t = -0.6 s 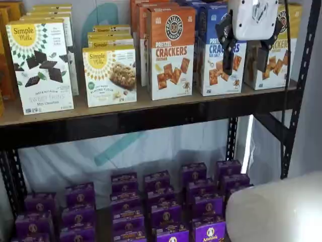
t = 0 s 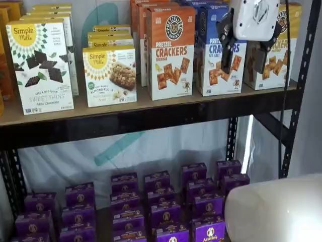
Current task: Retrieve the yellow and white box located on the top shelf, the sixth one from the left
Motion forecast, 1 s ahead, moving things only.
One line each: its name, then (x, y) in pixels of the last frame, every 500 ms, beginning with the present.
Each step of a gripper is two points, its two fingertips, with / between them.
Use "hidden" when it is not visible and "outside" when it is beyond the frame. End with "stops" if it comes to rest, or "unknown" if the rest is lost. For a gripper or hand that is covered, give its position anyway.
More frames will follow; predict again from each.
white gripper with black fingers: (225, 74)/(259, 73) (234, 75)/(268, 70) (245, 73)/(277, 65)

